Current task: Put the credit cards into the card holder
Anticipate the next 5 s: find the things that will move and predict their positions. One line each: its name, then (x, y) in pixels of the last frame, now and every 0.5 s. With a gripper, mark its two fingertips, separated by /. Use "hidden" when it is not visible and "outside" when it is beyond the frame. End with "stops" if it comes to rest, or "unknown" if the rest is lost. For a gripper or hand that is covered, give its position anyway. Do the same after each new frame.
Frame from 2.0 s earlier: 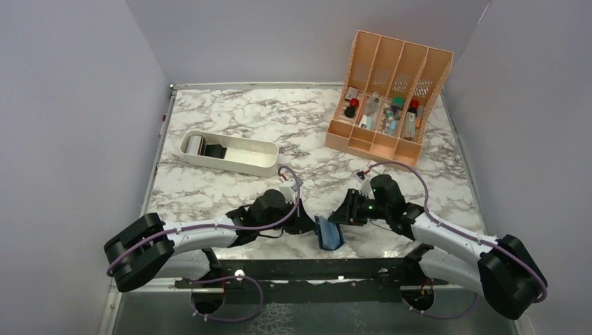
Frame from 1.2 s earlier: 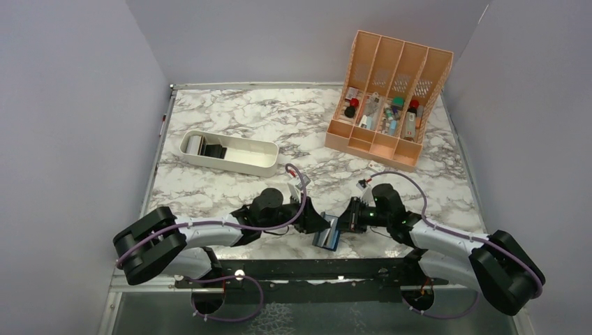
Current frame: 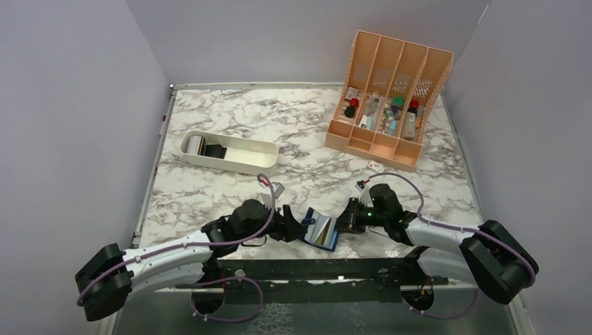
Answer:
robot's left gripper: (297, 226)/(307, 229) (295, 216)/(311, 220) (293, 215)/(311, 221) (294, 217)/(310, 223) (297, 214)/(303, 216) (300, 219)/(301, 219) (309, 222)/(310, 222) (310, 221)/(311, 221) (309, 223)/(309, 223) (305, 223)/(306, 223) (303, 224)/(305, 224)
robot's right gripper: (330, 227)/(331, 227) (330, 227)/(331, 228) (330, 227)/(331, 227) (330, 227)/(331, 228) (330, 229)/(332, 229) (328, 225)/(331, 227) (322, 222)/(326, 225) (322, 225)/(326, 226) (318, 221)/(321, 221) (317, 224)/(321, 223) (312, 232)/(315, 232)

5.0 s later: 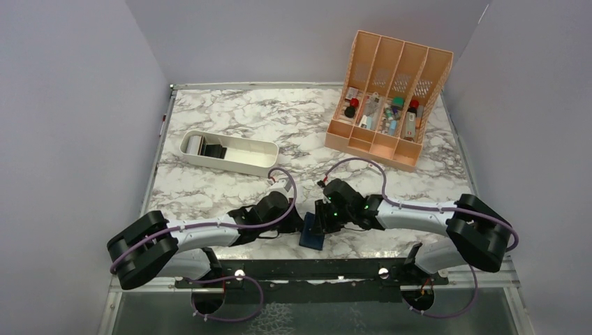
robot's left gripper: (303, 224)/(305, 224) (303, 222)/(309, 222) (296, 223)/(304, 223) (294, 226)/(304, 227) (304, 222)/(305, 222) (303, 223)/(304, 224) (293, 231)/(298, 231) (293, 229)/(297, 229) (294, 232)/(299, 232) (296, 234)/(302, 233) (299, 233)/(304, 233)
robot's right gripper: (312, 232)/(315, 232) (312, 231)/(315, 230) (312, 231)/(315, 230) (312, 231)/(315, 230) (311, 231)/(314, 230) (313, 230)/(316, 230) (305, 224)/(312, 223) (301, 224)/(307, 223) (302, 225)/(304, 224) stops

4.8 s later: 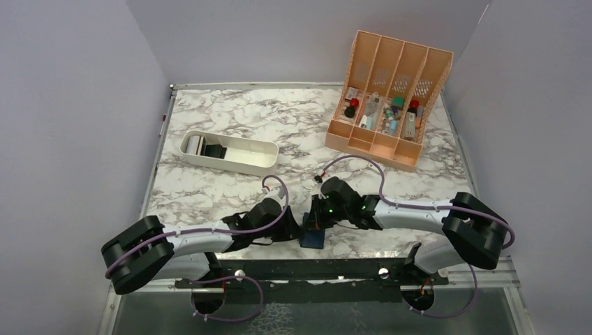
robot's left gripper: (298, 234)/(303, 233) (299, 234)/(303, 233) (298, 234)/(303, 234) (298, 234)/(303, 234) (296, 228)/(301, 227) (298, 221)/(303, 221) (299, 222)/(304, 222) (295, 211)/(303, 212) (275, 181)/(297, 185) (265, 178)/(287, 185) (264, 180)/(287, 186)
robot's right gripper: (304, 226)/(305, 226) (308, 227)/(309, 227) (311, 226)/(311, 226) (312, 226)/(312, 226) (310, 225)/(310, 225) (310, 226)/(311, 226) (309, 226)/(309, 226) (314, 217)/(323, 217) (333, 196)/(355, 196) (363, 186)/(384, 187) (362, 188)/(383, 189)

